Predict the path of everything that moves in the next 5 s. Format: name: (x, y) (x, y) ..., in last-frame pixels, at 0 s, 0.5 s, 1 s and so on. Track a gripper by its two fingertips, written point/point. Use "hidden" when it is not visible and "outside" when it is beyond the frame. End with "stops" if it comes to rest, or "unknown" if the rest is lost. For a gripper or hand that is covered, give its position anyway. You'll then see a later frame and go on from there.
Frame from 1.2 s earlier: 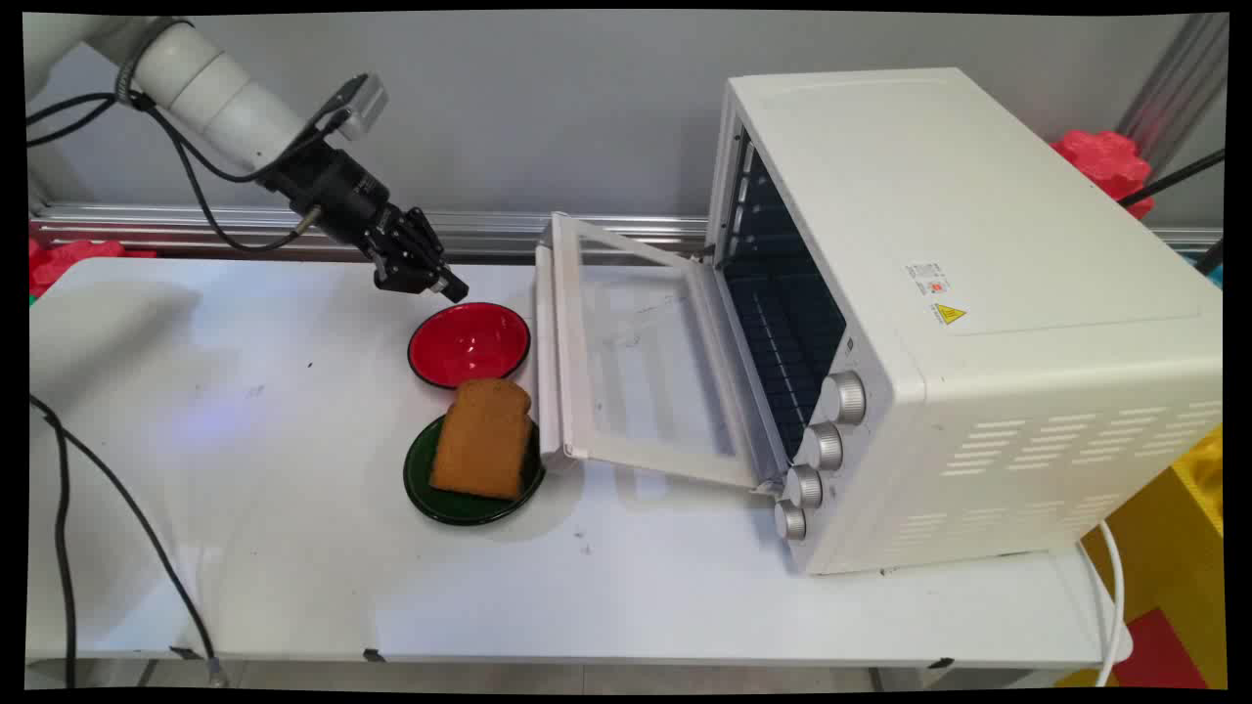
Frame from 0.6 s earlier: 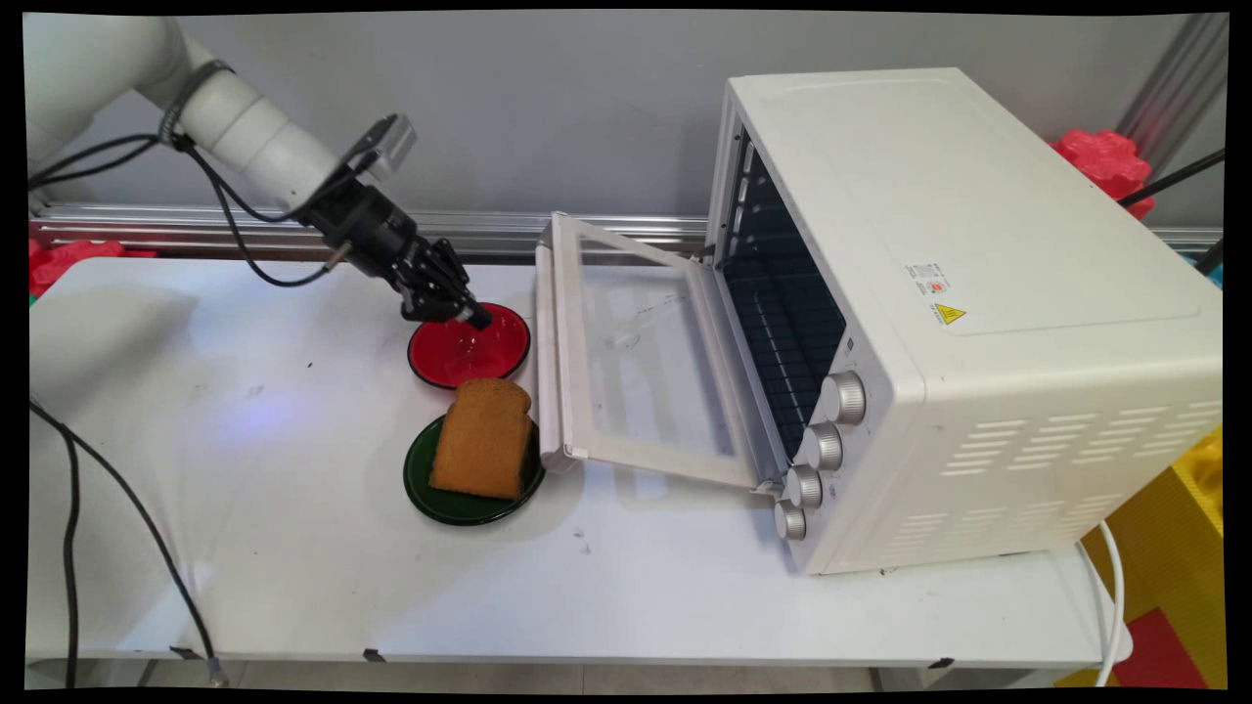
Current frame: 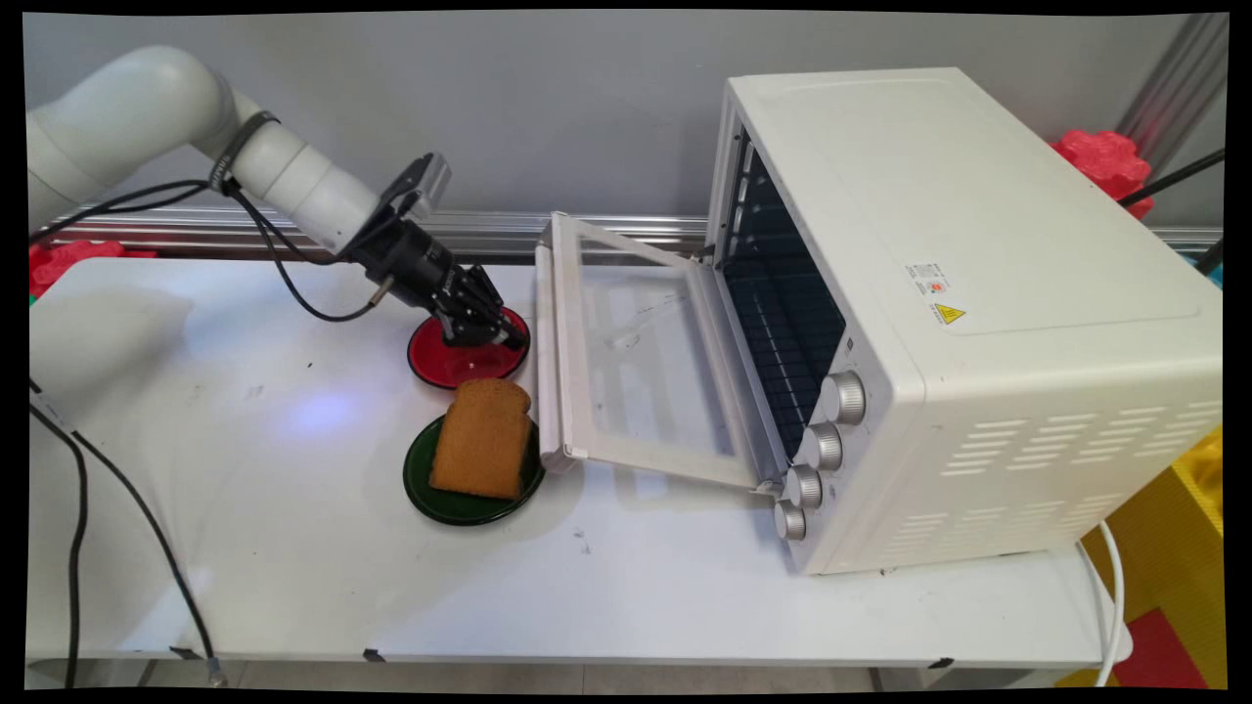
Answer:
white oven door with glass window: (642, 352) (642, 352) (642, 352) (642, 352) (642, 350) (644, 345) (650, 334) (658, 324) (667, 313) (679, 303) (689, 295)
black robot gripper: (516, 348)/(522, 340) (529, 359)/(535, 351) (539, 363)/(545, 355) (544, 358)/(549, 350) (546, 352)/(552, 344) (548, 343)/(554, 336) (560, 330)/(563, 323) (575, 314)/(579, 306) (591, 298)/(594, 290) (612, 286)/(616, 278) (630, 280)/(634, 272)

